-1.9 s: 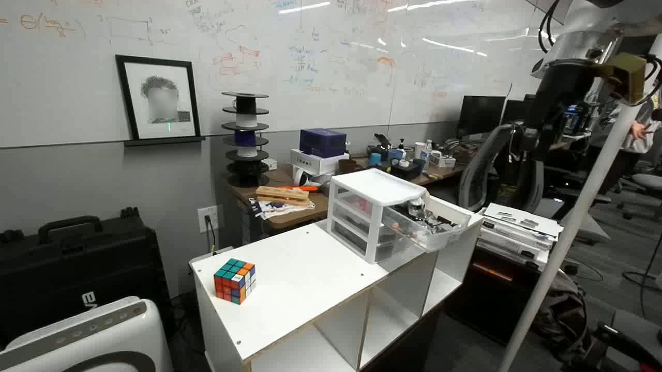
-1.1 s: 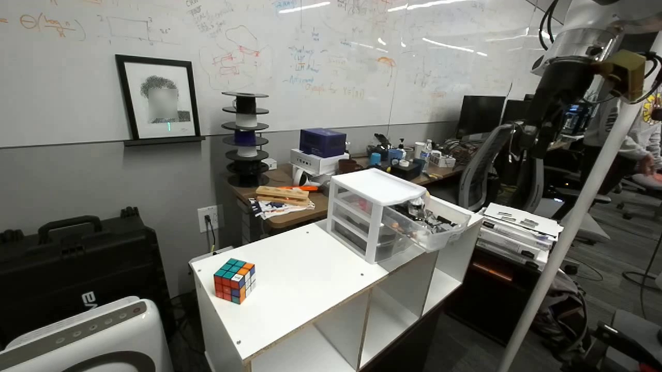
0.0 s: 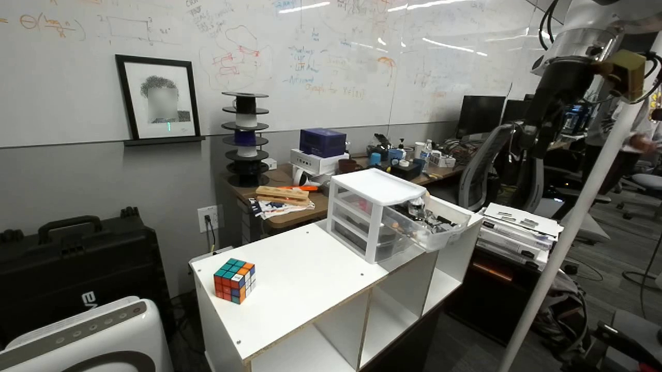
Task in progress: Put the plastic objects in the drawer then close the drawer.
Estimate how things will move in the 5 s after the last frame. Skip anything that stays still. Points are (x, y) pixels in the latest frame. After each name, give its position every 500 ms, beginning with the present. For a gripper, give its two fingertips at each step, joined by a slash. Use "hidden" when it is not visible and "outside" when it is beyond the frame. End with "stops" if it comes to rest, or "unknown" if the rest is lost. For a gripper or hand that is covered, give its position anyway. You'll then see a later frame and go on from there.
gripper: (534, 157)/(523, 148) (534, 157)/(522, 148) (520, 137)/(508, 129) (471, 148)/(458, 146) (447, 168)/(434, 169) (438, 183)/(424, 185) (419, 193)/(405, 195) (414, 204)/(401, 207) (410, 213)/(404, 214) (408, 216)/(408, 216) (414, 194)/(414, 194)

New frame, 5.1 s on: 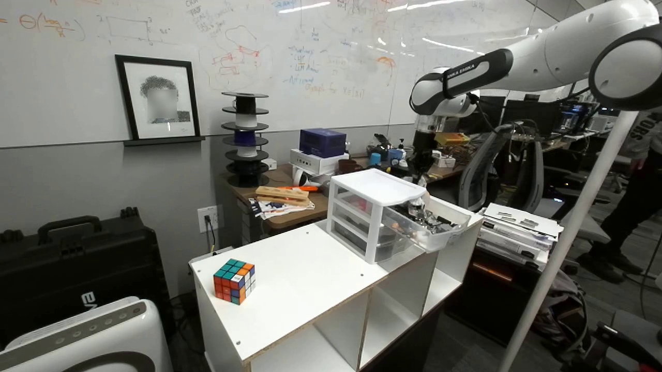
clear plastic bag: (418, 186) (431, 183) (444, 180) (456, 178) (453, 190) (450, 203) (446, 214) (436, 216) stops
gripper: (416, 185)/(415, 185) (423, 166)/(423, 166) (438, 169)/(438, 169) (461, 180)/(461, 180) (468, 196)/(468, 197) (454, 208)/(455, 208) (451, 215)/(451, 215) (439, 216)/(439, 217) (438, 202)/(443, 211) (461, 157)/(462, 165) (471, 148)/(461, 148)

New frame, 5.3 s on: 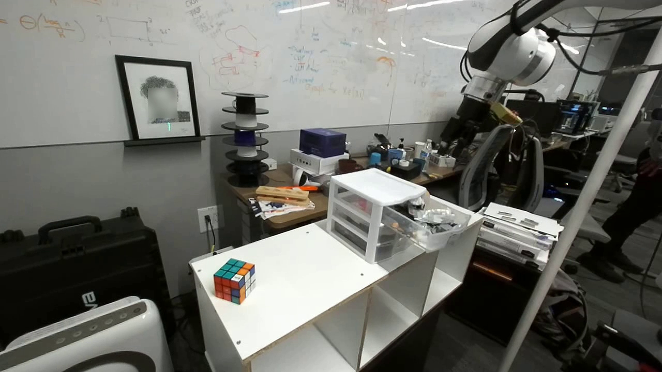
crumpled clear plastic wrapper: hidden hidden hidden hidden hidden hidden hidden (436, 206) (434, 177) (440, 163) (460, 183)
gripper: (454, 157)/(441, 154) (446, 177)/(431, 178) (456, 187)/(440, 189) (452, 199)/(436, 200) (446, 210)/(431, 212) (442, 215)/(429, 218) (435, 218)/(429, 220) (440, 214)/(434, 216) (429, 175)/(423, 176) (430, 158)/(424, 159) (455, 179)/(451, 181)

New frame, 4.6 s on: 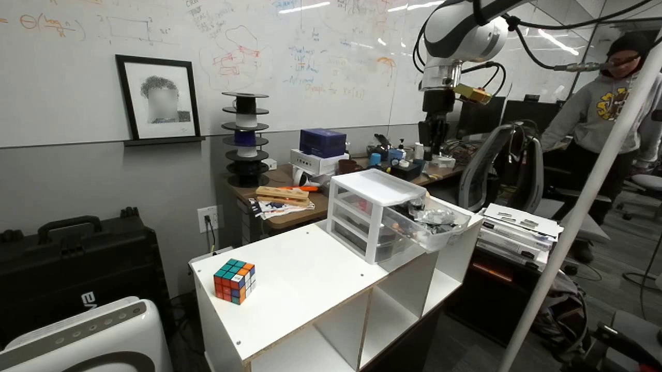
crumpled clear plastic wrapper: (442, 161) (465, 188) (461, 213) (450, 225) (441, 225) stops
gripper: (433, 159)/(427, 160) (461, 187)/(458, 189) (460, 211)/(461, 215) (442, 215)/(443, 221) (435, 217)/(435, 222) (434, 205)/(434, 215) (464, 184)/(465, 194) (475, 186)/(465, 190) (489, 208)/(475, 213) (504, 222)/(492, 234) (490, 241)/(485, 251)

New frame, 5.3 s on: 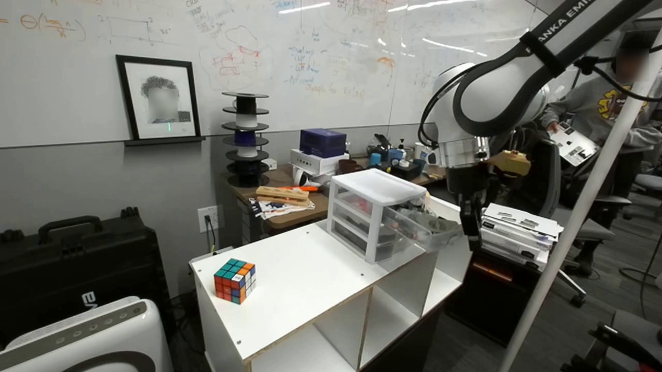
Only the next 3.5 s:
clear plastic bag: (422, 218) (409, 213) (396, 208) (379, 200) stops
crumpled clear plastic wrapper: (440, 224) (426, 218) (412, 212) (394, 205) stops
clear plastic drawer: (421, 222) (408, 215) (396, 209) (379, 201) (373, 197) stops
gripper: (476, 245)/(475, 250) (455, 233)/(455, 234) (439, 224)/(439, 226) (417, 216)/(416, 217) (411, 215)/(410, 215) (420, 207)/(419, 207) (455, 180)/(454, 180) (484, 178)/(478, 177)

